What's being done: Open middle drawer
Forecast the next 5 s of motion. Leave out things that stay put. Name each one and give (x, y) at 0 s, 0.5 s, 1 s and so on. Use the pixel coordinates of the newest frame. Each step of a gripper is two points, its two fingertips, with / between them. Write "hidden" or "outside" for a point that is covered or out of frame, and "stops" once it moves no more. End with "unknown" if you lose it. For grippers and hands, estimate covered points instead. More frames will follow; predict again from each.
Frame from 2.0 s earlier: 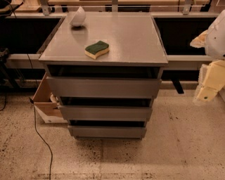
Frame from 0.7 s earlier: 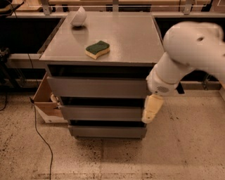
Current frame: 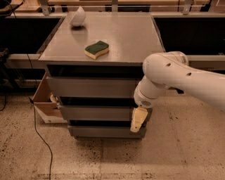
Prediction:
grey drawer: (105, 109) (105, 109) (105, 109) (105, 109) (105, 109) (105, 109) (105, 109) (105, 111) (105, 112) (105, 113) (105, 115)
robot gripper: (134, 131)/(136, 92) (132, 134)/(134, 98) (129, 136)/(131, 102) (127, 134)/(130, 102) (125, 132)/(128, 102) (124, 130)/(127, 102) (124, 130)/(128, 104) (126, 125)/(128, 107) (128, 119)/(129, 110) (128, 120)/(129, 111) (127, 127)/(129, 113)

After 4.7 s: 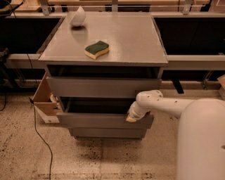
grey drawer: (105, 113) (105, 117) (105, 118) (105, 118) (104, 121) (104, 122) (104, 123) (104, 123) (104, 126) (104, 128) (104, 129)
robot gripper: (128, 121)/(129, 112) (127, 131)/(130, 113) (130, 144)/(133, 117) (132, 154)/(136, 123) (133, 153)/(137, 129) (134, 157)/(137, 129) (134, 161)/(138, 130) (135, 165)/(138, 132) (136, 162)/(139, 140) (137, 159)/(139, 147) (138, 159)/(139, 148)

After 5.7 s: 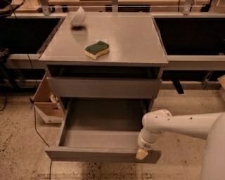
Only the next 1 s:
robot gripper: (138, 159)/(140, 149) (142, 148)/(143, 139) (147, 136)/(148, 129)

